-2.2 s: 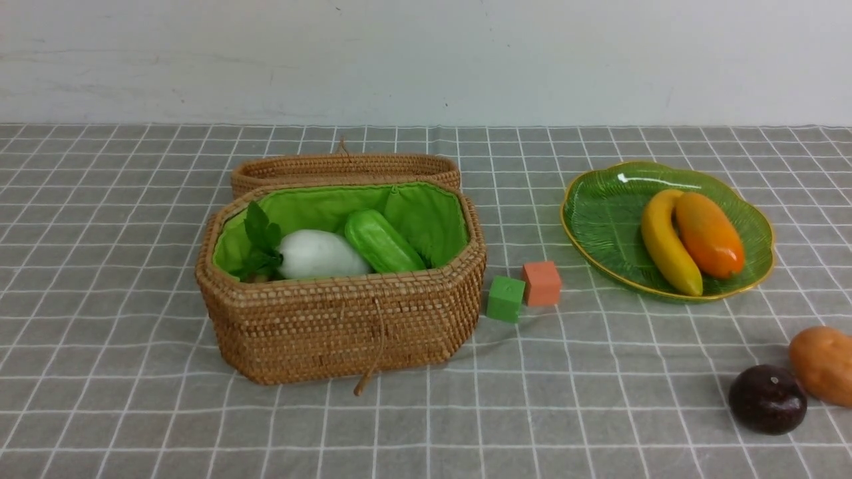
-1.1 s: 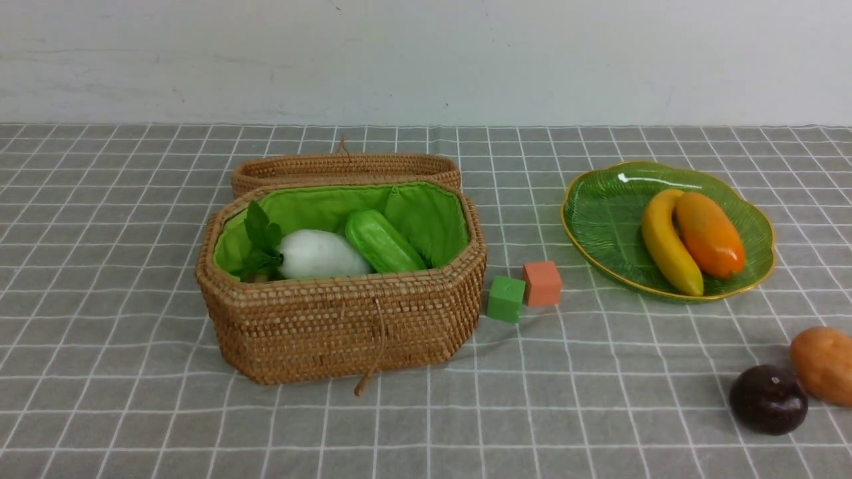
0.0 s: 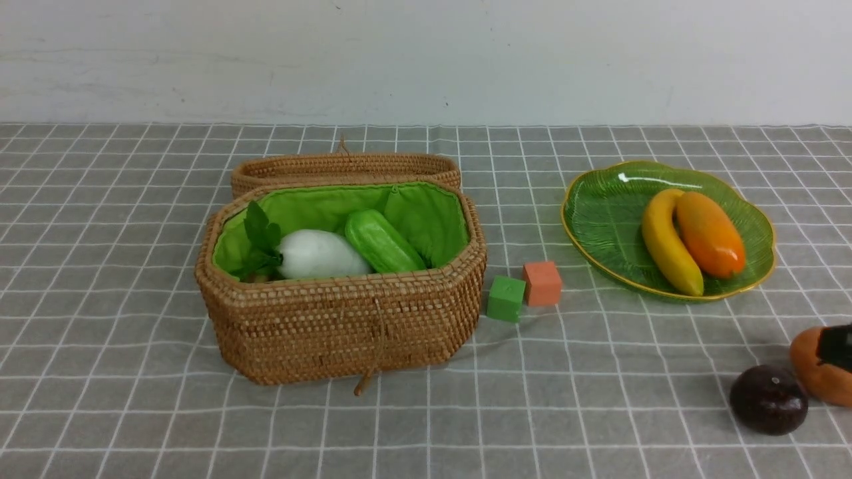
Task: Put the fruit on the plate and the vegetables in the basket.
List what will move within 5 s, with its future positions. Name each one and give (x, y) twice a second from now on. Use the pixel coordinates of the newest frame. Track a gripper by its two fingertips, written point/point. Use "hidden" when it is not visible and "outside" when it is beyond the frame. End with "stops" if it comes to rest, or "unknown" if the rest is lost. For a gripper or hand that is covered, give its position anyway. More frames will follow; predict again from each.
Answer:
dark purple round fruit: (768, 399) (767, 396) (766, 393) (751, 378) (690, 291) (648, 248) (642, 246) (600, 213) (606, 206) (611, 205) (614, 205)
brown potato: (829, 366) hidden hidden hidden (829, 366) (829, 366) (829, 366) (829, 366) (829, 366) (826, 362) (809, 328)
robot's right gripper: (822, 345)/outside (737, 377)/(811, 419) (733, 373)/(800, 409) (728, 381)/(788, 405) (672, 238)/(721, 251) (622, 225)/(667, 236) (618, 233)/(666, 244) (819, 189)/outside outside (811, 386)/outside (823, 407)/outside

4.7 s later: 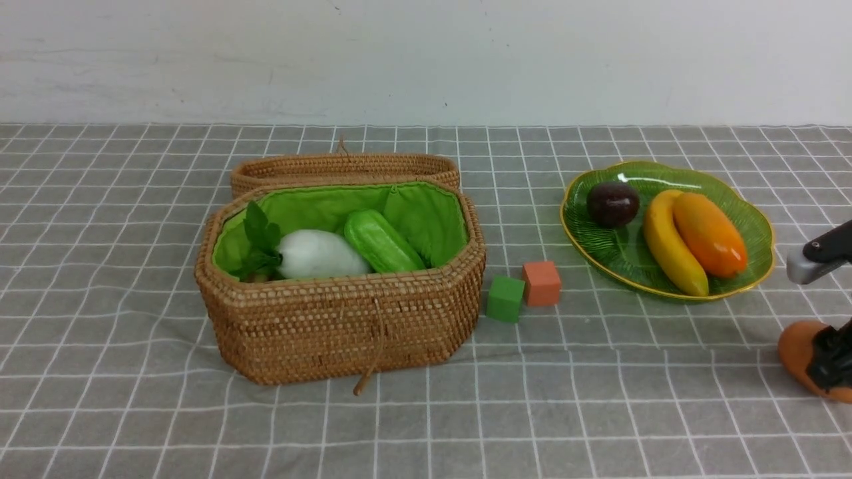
brown potato: (824, 361) (799, 306) (473, 118) (398, 221) (427, 255) stops
robot's right gripper: (812, 390)/outside (794, 332)/(839, 309) (455, 148)/(498, 124) (409, 185)/(467, 169) (551, 127)/(579, 114) outside outside outside outside outside outside

